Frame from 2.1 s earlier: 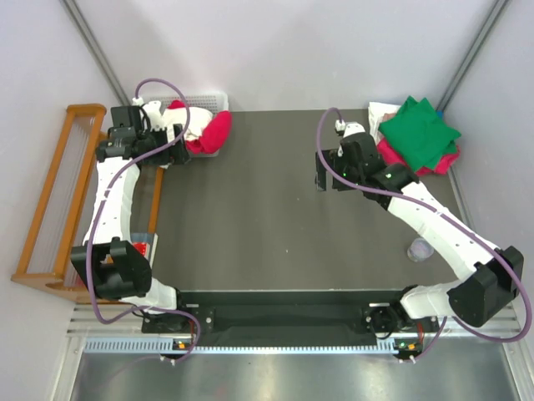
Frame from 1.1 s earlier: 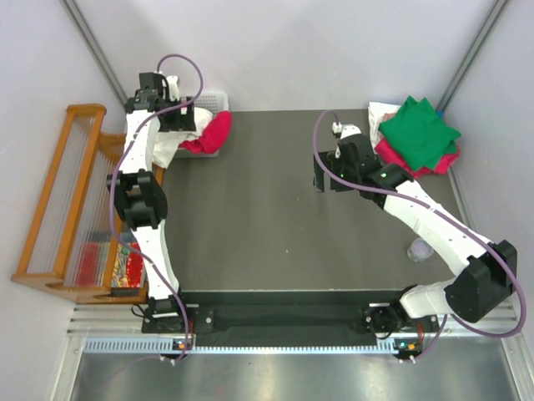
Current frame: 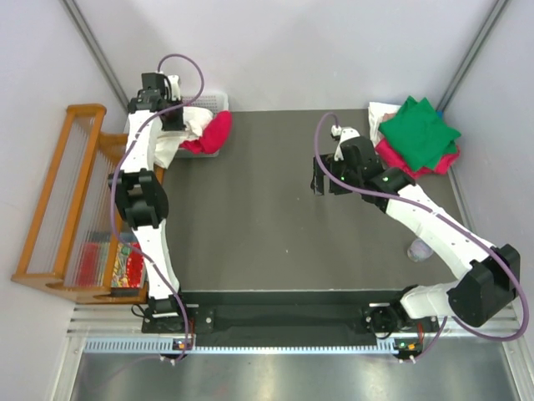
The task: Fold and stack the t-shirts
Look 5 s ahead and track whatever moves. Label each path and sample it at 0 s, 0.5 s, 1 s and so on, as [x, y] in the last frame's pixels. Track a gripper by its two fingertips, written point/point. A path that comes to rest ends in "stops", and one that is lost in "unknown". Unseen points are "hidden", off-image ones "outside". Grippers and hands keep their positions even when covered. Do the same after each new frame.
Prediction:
white t-shirt with robot print: [178, 132] [191, 129] [299, 203] [310, 247] [310, 247] [310, 247] [310, 247] [310, 247] [310, 247] [305, 237] [300, 224]
robot's left gripper: [184, 129]/[184, 129] [218, 104]/[218, 104] [234, 125]/[248, 141] [238, 148]/[257, 171] [230, 231]/[243, 250] [241, 244]/[253, 259] [248, 239]/[259, 254] [255, 249]/[263, 259] [254, 249]/[264, 260] [260, 252]/[263, 256] [266, 213]/[266, 213]
robot's right gripper: [313, 184]/[340, 181] [313, 186]/[338, 182] [319, 183]/[346, 180] [323, 180]/[352, 177] [323, 257]/[347, 253] [323, 288]/[348, 282] [331, 295]/[355, 291] [336, 295]/[355, 293] [330, 288]/[345, 286] [331, 290]/[338, 289] [322, 261]/[322, 261]

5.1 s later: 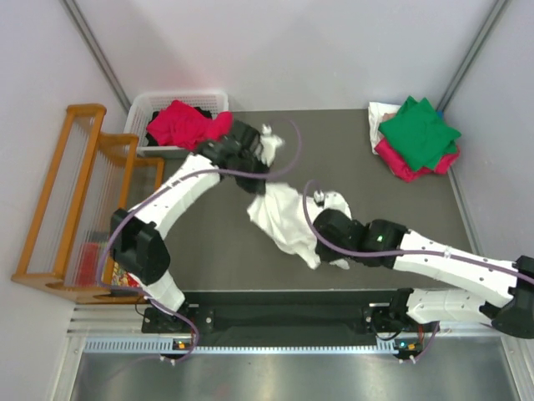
white t-shirt with robot print: [299, 222] [266, 204] [280, 227] [317, 259] [316, 260] [320, 256] stops
robot's left gripper: [264, 194]/[264, 194] [232, 165]/[232, 165] [216, 181]/[216, 181] [236, 212]/[239, 222] [267, 262]/[268, 270] [256, 286]/[255, 297] [266, 287]/[265, 300] [266, 276]/[265, 299] [258, 301]/[250, 324] [264, 291]/[259, 312] [268, 292]/[264, 307]
robot's right gripper: [318, 249]/[318, 249] [340, 219]/[341, 219] [384, 205]/[384, 205] [365, 196]/[365, 196] [352, 180]/[353, 180] [356, 171]/[356, 171] [353, 161]/[354, 161] [351, 160]/[351, 160] [350, 160]/[350, 160] [349, 160]/[349, 160] [347, 165]/[348, 165]

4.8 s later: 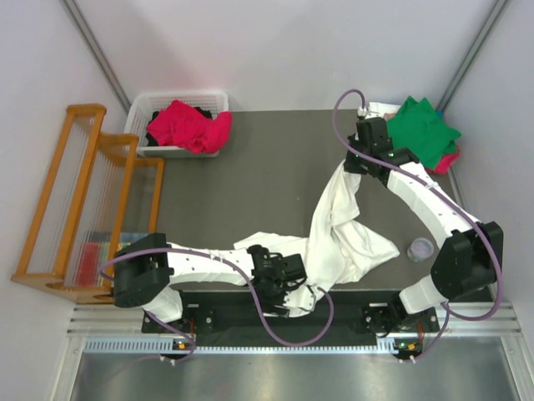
white t-shirt with robot print: [322, 252] [323, 251] [324, 247] [324, 247] [325, 247] [325, 247] [324, 246] [321, 241] [309, 220] [298, 210] [309, 214]
robot's left gripper: [268, 290]/[263, 310] [268, 274]/[268, 277] [233, 175]/[236, 180] [264, 250]/[264, 266] [274, 264]/[273, 279] [272, 273]/[272, 286] [274, 280]/[274, 281] [273, 256]/[273, 256] [242, 195]/[242, 195] [209, 173]/[209, 173] [197, 202]/[198, 203]
robot's right gripper: [347, 164]/[348, 165] [347, 164]/[347, 164] [353, 158]/[354, 158] [355, 161]/[356, 161] [354, 162]/[355, 162] [354, 162]/[355, 162] [354, 162]/[354, 162] [354, 162]/[354, 162] [354, 162]/[354, 162] [383, 156]/[383, 156] [437, 181]/[437, 181]

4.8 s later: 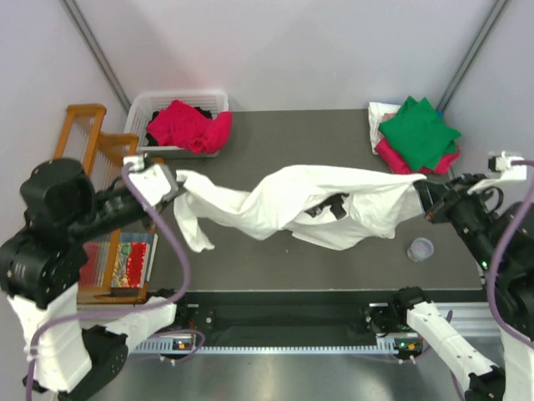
white t-shirt with robot print: [305, 206] [317, 229] [326, 248] [325, 237] stops
robot's left gripper: [190, 182]/[190, 182] [220, 210]/[221, 210] [232, 244]/[232, 244] [234, 196]/[234, 197] [228, 198]/[244, 214] [227, 247]/[235, 273] [229, 246]/[238, 270] [232, 239]/[241, 263] stops
robot's right gripper: [417, 176]/[417, 176] [438, 164]/[438, 164] [357, 172]/[357, 172] [357, 154]/[357, 154] [354, 155]/[354, 155] [353, 154]/[354, 154] [346, 153]/[360, 156] [339, 182]/[356, 185] [343, 207]/[360, 209] [345, 203]/[358, 205] [350, 202]/[357, 203]

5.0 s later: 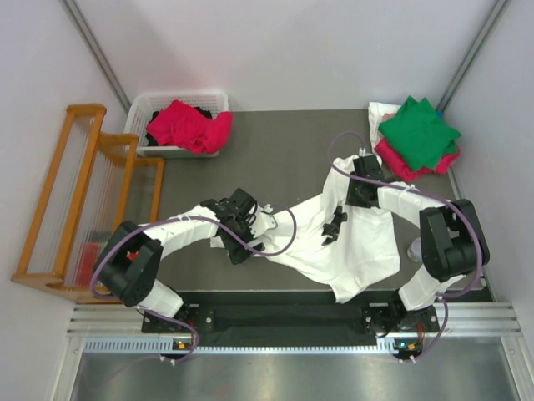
robot's left gripper: [233, 238]/[242, 261] [233, 239]/[242, 260] [233, 242]/[238, 253] [230, 241]/[236, 253] [225, 258]/[230, 269] [229, 253]/[235, 264] [232, 254]/[235, 260] [238, 253]/[238, 253] [236, 248]/[236, 248] [225, 220]/[225, 220] [225, 221]/[225, 221]

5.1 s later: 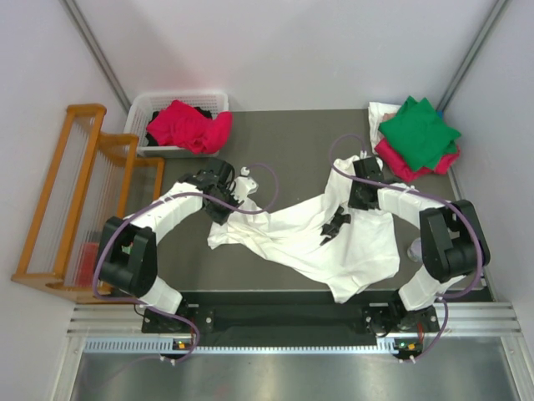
white t-shirt with robot print: [323, 234] [318, 228] [314, 222] [320, 222] [309, 239] [300, 245] [296, 237] [294, 225] [295, 212] [293, 205] [297, 193]
robot's left gripper: [225, 221]/[225, 221] [223, 220]/[223, 220] [208, 175]/[208, 175] [173, 157]/[173, 157] [136, 189]/[136, 189] [182, 188]/[182, 188] [205, 177]/[205, 177] [201, 161]/[201, 161] [202, 154]/[202, 154] [200, 137]/[200, 137] [199, 135]/[199, 135]
robot's right gripper: [355, 205]/[355, 205] [355, 204]/[355, 204] [373, 167]/[373, 167] [428, 171]/[428, 171] [477, 196]/[477, 196] [401, 163]/[401, 163] [364, 156]/[364, 156] [361, 135]/[361, 135] [359, 127]/[359, 127] [359, 127]/[359, 127] [368, 120]/[369, 120]

